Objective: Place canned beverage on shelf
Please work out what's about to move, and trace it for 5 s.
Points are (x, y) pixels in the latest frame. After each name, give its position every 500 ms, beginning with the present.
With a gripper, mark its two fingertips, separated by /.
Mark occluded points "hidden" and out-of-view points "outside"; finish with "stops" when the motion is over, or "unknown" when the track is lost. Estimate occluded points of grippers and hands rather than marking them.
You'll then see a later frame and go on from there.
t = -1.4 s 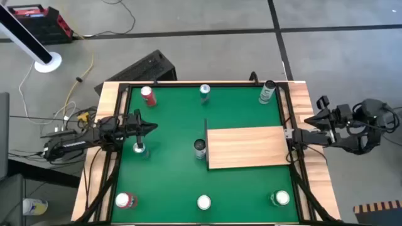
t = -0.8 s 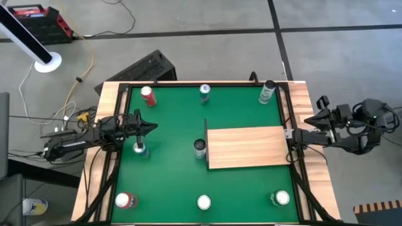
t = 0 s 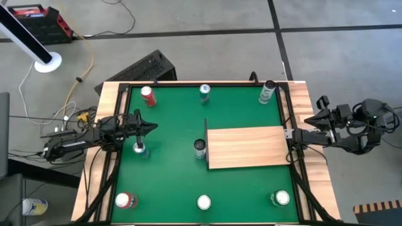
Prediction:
robot's left gripper: (158, 125)/(158, 125) (158, 125)/(158, 125) (158, 125)/(158, 125) (158, 124)/(158, 124) (153, 111)/(153, 111) (154, 113)/(154, 114) (152, 111)/(154, 119) (156, 107)/(159, 115) (151, 98)/(156, 105) (152, 82)/(159, 89) (141, 79)/(148, 83)
robot's right gripper: (304, 121)/(303, 120) (304, 121)/(303, 120) (304, 121)/(303, 120) (304, 121)/(303, 120) (302, 108)/(302, 107) (260, 104)/(260, 103) (235, 112)/(235, 112) (216, 133)/(216, 132) (221, 152)/(221, 152) (228, 148)/(227, 147) (234, 147)/(234, 146)

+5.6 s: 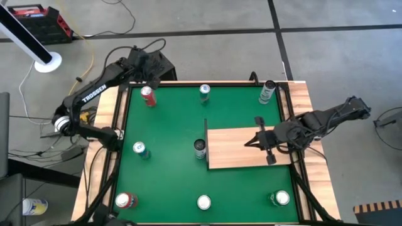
robot's left gripper: (146, 71)/(153, 76) (152, 79)/(160, 79) (143, 77)/(150, 76) (139, 76)/(147, 78) (144, 73)/(152, 75) (141, 72)/(152, 76) (141, 81)/(152, 87) (143, 87)/(154, 94) (144, 87)/(154, 94) (145, 92)/(154, 99) (147, 94)/(155, 100)

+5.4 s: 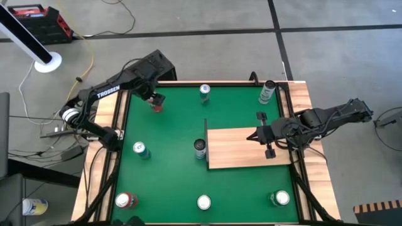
red soda can: (155, 103) (165, 117) (166, 121) stops
robot's left gripper: (149, 100)/(158, 104) (159, 113)/(168, 118) (162, 116)/(172, 121) (161, 113)/(173, 121) (166, 105)/(171, 119) (169, 109)/(170, 124) (167, 112)/(167, 126) (167, 111)/(168, 124) (160, 114)/(168, 122) (159, 115)/(168, 121) (164, 115)/(172, 121)

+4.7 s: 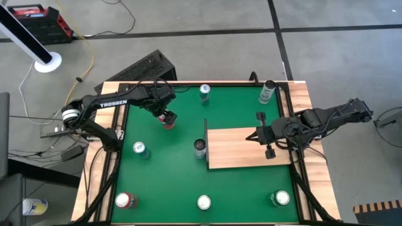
red soda can: (166, 120) (170, 122) (161, 120) (159, 117) (159, 115) (160, 114) (160, 114) stops
robot's left gripper: (161, 114)/(170, 120) (165, 113)/(173, 120) (156, 111)/(166, 118) (153, 110)/(163, 115) (153, 108)/(164, 113) (155, 108)/(166, 112) (155, 108)/(167, 112) (155, 111)/(166, 114) (153, 110)/(165, 113) (157, 108)/(168, 112) (156, 109)/(169, 112)

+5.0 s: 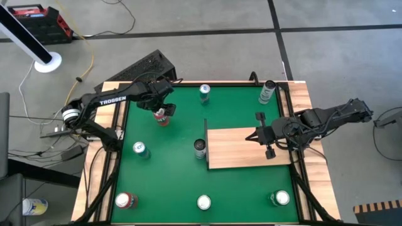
red soda can: (161, 117) (162, 117) (163, 117) (163, 117) (163, 117) (163, 117) (163, 118) (164, 118) (164, 118) (177, 110) (194, 101)
robot's left gripper: (156, 109)/(169, 112) (161, 106)/(174, 111) (171, 98)/(174, 111) (168, 102)/(169, 117) (161, 103)/(163, 118) (164, 104)/(165, 119) (163, 108)/(164, 122) (164, 108)/(166, 122) (164, 110)/(166, 120) (164, 104)/(167, 114) (184, 86)/(188, 98)

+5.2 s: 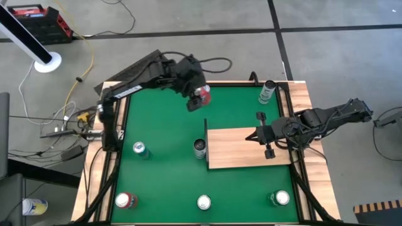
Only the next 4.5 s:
red soda can: (202, 96) (215, 107) (222, 129) (221, 132) stops
robot's left gripper: (199, 85)/(203, 97) (214, 95)/(216, 108) (223, 119)/(224, 131) (219, 120)/(221, 131) (219, 122)/(220, 134) (219, 123)/(220, 135) (219, 125)/(219, 137) (221, 123)/(222, 137) (224, 120)/(226, 133) (227, 109)/(229, 124)

